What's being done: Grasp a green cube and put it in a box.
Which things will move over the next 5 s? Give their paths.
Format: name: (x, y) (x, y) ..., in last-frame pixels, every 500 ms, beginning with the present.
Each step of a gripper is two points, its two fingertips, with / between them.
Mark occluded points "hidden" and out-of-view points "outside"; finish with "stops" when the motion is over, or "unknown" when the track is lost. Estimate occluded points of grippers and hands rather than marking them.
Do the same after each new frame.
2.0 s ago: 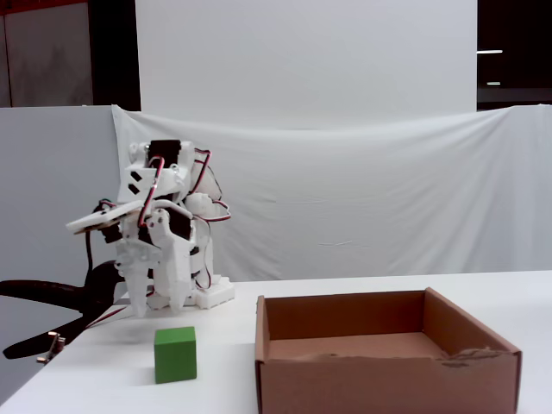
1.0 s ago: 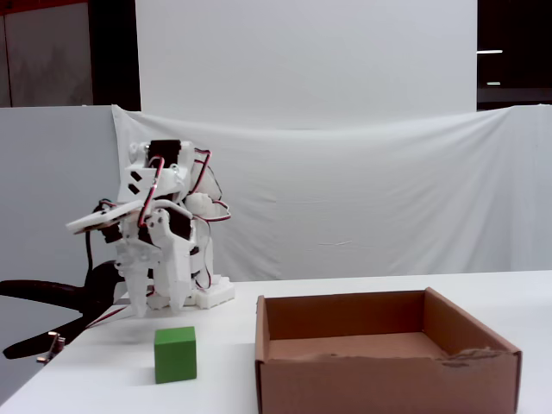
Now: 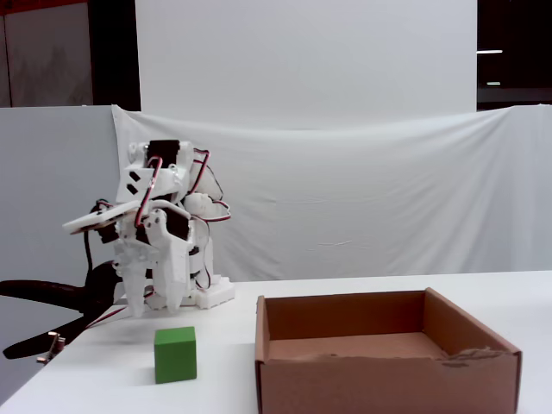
green cube: (175, 354) (175, 354) (175, 354) (175, 354) (175, 354) (175, 354) (175, 354) (175, 354) (174, 354) (172, 355) (198, 307)
white robot gripper: (137, 316)/(172, 312) (129, 316)/(187, 307) (137, 336)/(209, 326) (141, 344)/(215, 334) (142, 350)/(217, 339) (143, 355)/(219, 343) (146, 359)/(221, 347) (147, 361)/(216, 350) (147, 361)/(201, 355) (147, 361)/(198, 357) (172, 310)/(223, 304)

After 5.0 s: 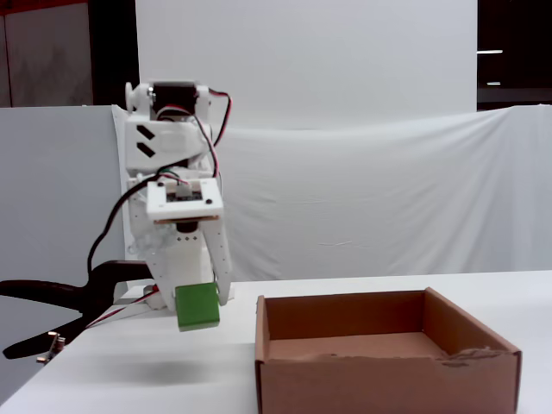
green cube: (198, 307) (256, 265) (311, 270) (326, 319) (335, 330) stops
white robot gripper: (172, 310)/(223, 304) (231, 268)/(279, 254) (291, 274)/(333, 256) (306, 325)/(344, 309) (318, 336)/(354, 319) (265, 283)/(313, 273) (176, 286)/(221, 280) (132, 311)/(167, 307) (134, 317)/(165, 313) stops

